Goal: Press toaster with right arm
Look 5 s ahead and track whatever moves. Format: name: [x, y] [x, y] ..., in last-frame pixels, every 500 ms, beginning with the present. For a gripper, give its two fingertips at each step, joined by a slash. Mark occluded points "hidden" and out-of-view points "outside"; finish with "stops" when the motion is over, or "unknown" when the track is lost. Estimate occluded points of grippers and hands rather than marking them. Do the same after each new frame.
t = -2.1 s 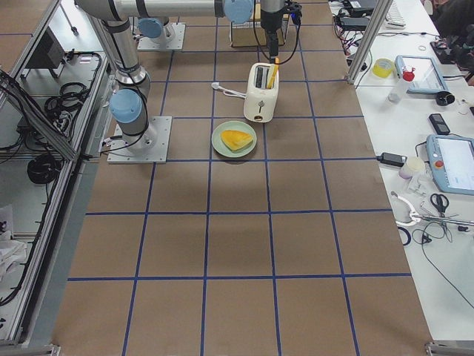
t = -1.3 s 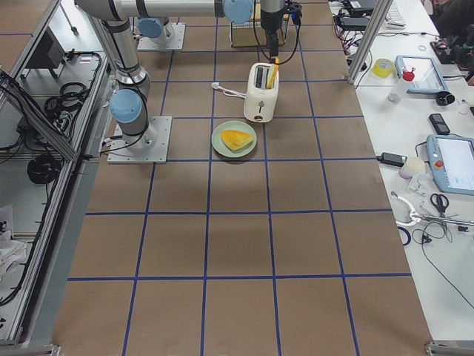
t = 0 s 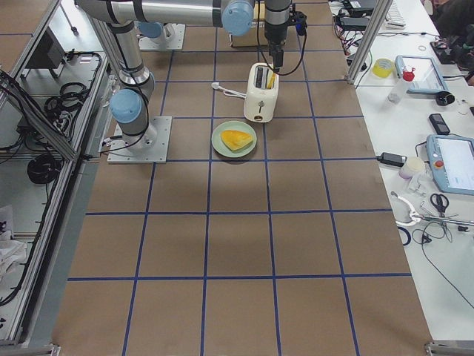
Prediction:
robot's right gripper: [272, 56]/[276, 72] [272, 71]/[276, 86] [269, 82]/[270, 86] [269, 89]/[269, 89] [266, 92]/[266, 92] [267, 92]/[267, 93] [267, 96]/[267, 96] [261, 100]/[261, 100] stops

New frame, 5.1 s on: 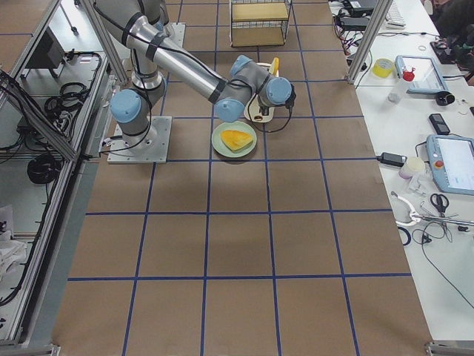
robot's right gripper: [261, 101]/[261, 101] [261, 102]/[261, 102] [262, 106]/[262, 106] [262, 108]/[262, 108] [262, 110]/[262, 110] [263, 111]/[263, 111] [264, 113]/[264, 113] [266, 108]/[266, 108] [265, 99]/[265, 100] [268, 86]/[267, 90] [270, 66]/[269, 82]

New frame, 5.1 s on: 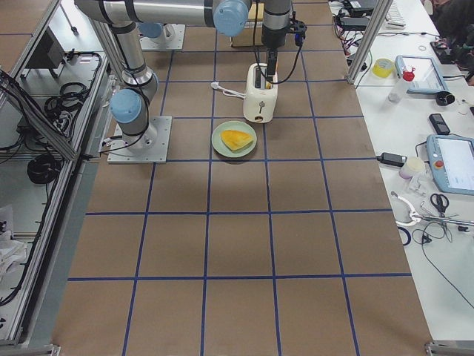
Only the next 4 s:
robot's right gripper: [270, 64]/[269, 80] [273, 52]/[272, 66] [273, 47]/[274, 62] [272, 49]/[273, 64] [263, 52]/[263, 67] [258, 54]/[259, 69] [262, 54]/[263, 68] [261, 51]/[263, 67] [264, 47]/[265, 62]

